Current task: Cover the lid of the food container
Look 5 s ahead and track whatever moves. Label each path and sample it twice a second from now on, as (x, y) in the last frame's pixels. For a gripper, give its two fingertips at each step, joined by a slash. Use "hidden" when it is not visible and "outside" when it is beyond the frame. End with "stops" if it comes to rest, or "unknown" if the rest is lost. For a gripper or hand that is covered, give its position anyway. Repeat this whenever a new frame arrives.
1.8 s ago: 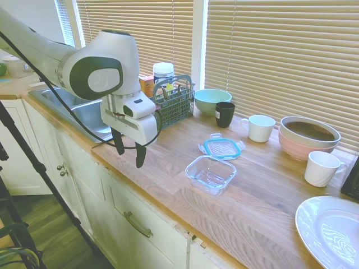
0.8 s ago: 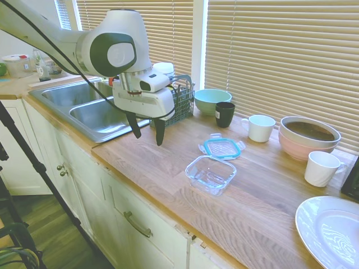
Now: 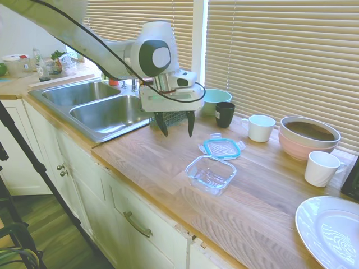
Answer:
clear lid with blue rim: (222, 148) (222, 148) (222, 148) (222, 148) (222, 148) (222, 148) (223, 148) (225, 148) (227, 148) (230, 148) (234, 149)
gripper: (190, 134)/(168, 134) (206, 138)/(184, 140) (210, 140)/(188, 144) (211, 142)/(189, 146) (214, 143)/(193, 148) (220, 145)/(199, 150) (221, 142)/(201, 148) (224, 141)/(203, 147) (223, 142)/(205, 147) (217, 142)/(207, 145) (215, 145)/(213, 146)

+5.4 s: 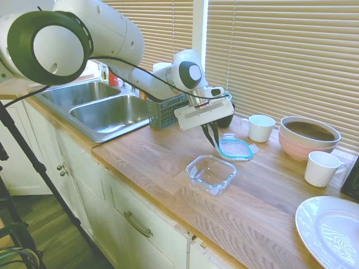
clear lid with blue rim: (235, 149) (229, 147) (222, 145) (213, 143) (200, 139) (183, 134) (173, 131) (167, 132) (169, 135) (172, 138) (177, 140)
gripper: (216, 144)/(216, 144) (211, 139)/(211, 139) (205, 134)/(205, 134) (199, 129)/(199, 129) (188, 123)/(188, 123) (173, 115)/(173, 115) (168, 110)/(168, 110) (164, 110)/(164, 110) (164, 111)/(164, 111) (171, 116)/(171, 116) (176, 117)/(176, 117)

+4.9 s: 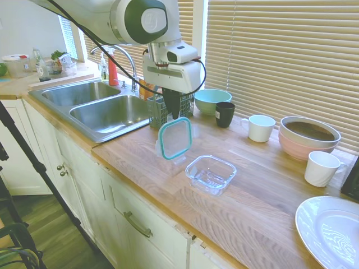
clear lid with blue rim: (175, 138) (182, 145) (184, 140) (184, 138) (183, 140) (188, 142) (194, 145) (201, 151) (205, 159) (208, 163) (210, 166)
gripper: (175, 116)/(175, 116) (182, 122)/(182, 122) (185, 117)/(185, 117) (184, 114)/(184, 114) (183, 115)/(183, 115) (188, 118)/(188, 118) (199, 123)/(199, 123) (212, 132)/(212, 132) (228, 153)/(228, 153) (234, 164)/(234, 164) (236, 169)/(236, 169)

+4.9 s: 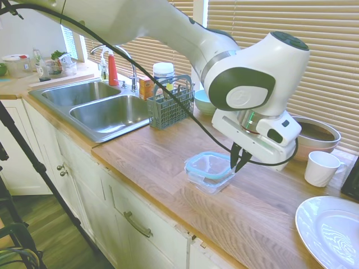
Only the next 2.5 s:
gripper: (235, 168)/(235, 168) (232, 175)/(232, 175) (231, 176)/(231, 176) (231, 177)/(231, 177) (231, 180)/(227, 177) (238, 175)/(226, 163)

